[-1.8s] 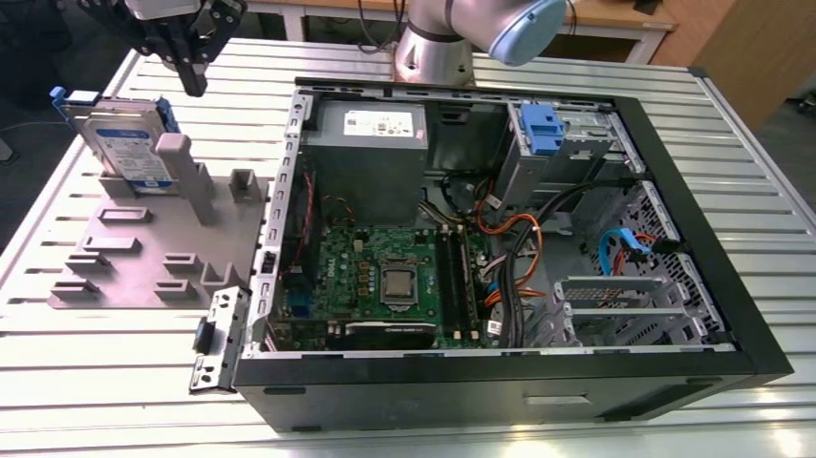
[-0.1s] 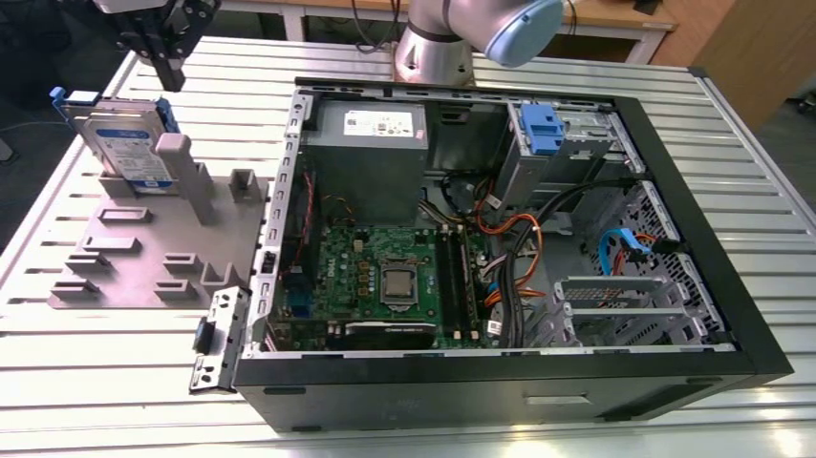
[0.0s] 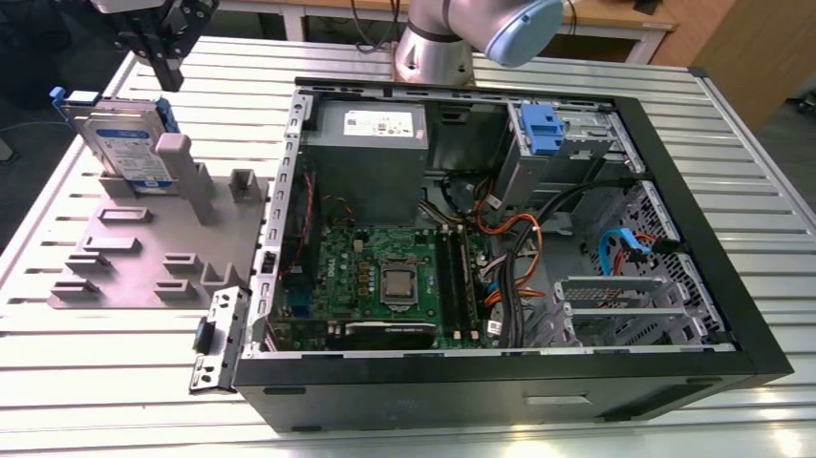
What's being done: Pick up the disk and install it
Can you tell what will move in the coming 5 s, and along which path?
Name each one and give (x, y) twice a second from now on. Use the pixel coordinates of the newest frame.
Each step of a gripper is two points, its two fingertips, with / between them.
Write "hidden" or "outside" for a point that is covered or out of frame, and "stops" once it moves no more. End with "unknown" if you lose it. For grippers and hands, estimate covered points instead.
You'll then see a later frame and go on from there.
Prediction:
gripper: (178, 86)/(178, 86) (178, 86)/(177, 86) (178, 86)/(177, 86) (176, 86)/(176, 86) (168, 86)/(167, 86) (159, 84)/(158, 84) (153, 81)/(153, 81) (148, 80)/(147, 80) (147, 80)/(147, 80) (148, 77)/(148, 77) (139, 74)/(138, 74)

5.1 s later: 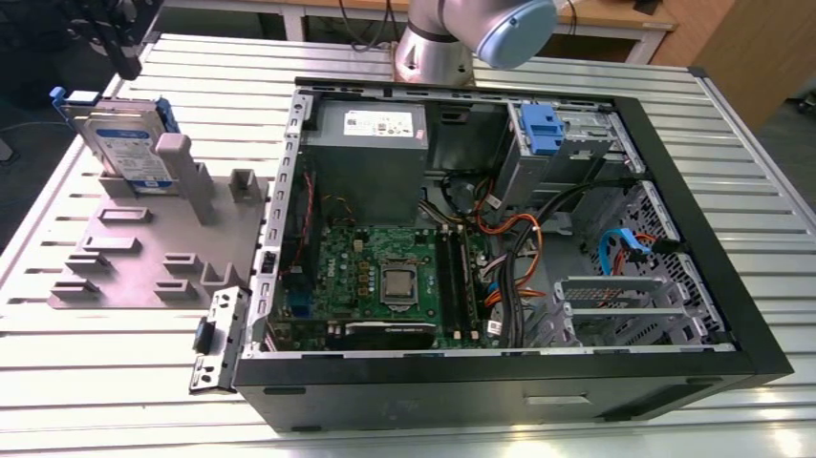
gripper: (136, 74)/(135, 74) (123, 73)/(122, 73) (113, 72)/(112, 72) (106, 72)/(105, 72) (99, 72)/(98, 72) (89, 71)/(89, 71) (81, 71)/(80, 71) (75, 72)/(74, 72) stops

